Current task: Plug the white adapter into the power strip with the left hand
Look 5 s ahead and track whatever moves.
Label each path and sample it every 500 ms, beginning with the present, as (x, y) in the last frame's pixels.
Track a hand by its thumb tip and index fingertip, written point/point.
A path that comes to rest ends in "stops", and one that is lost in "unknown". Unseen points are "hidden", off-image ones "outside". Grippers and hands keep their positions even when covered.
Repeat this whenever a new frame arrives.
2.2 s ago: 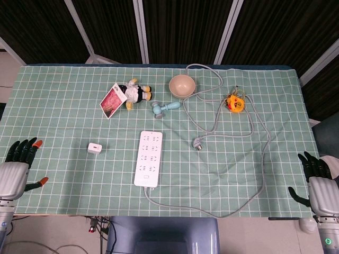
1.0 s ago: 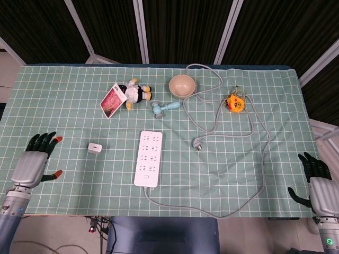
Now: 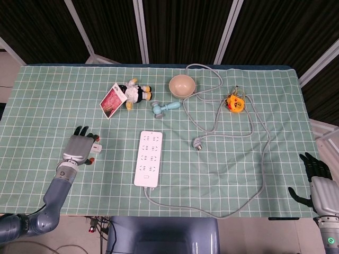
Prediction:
white adapter: (95, 149) (95, 149) (97, 148) (113, 146) (135, 147) (144, 147) (149, 144) (150, 144) (150, 145) stops
left robot hand: (93, 159)/(98, 139) (95, 156)/(99, 142) (98, 153)/(101, 142) (114, 150)/(116, 140) (136, 151)/(139, 141) (146, 152)/(149, 141) (151, 149)/(153, 139) (152, 149)/(154, 139) (152, 150)/(154, 140) (150, 150)/(152, 140) (149, 151)/(151, 140)

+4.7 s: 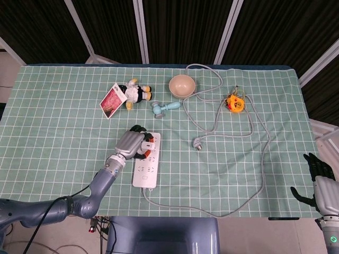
left robot hand: (149, 151)/(152, 141) (148, 150)/(151, 140) (146, 151)/(148, 141) (147, 152)/(150, 126) (153, 151)/(152, 129) (169, 157)/(156, 155) (171, 155)/(156, 151) (166, 151)/(151, 148) (162, 151)/(148, 148) stops

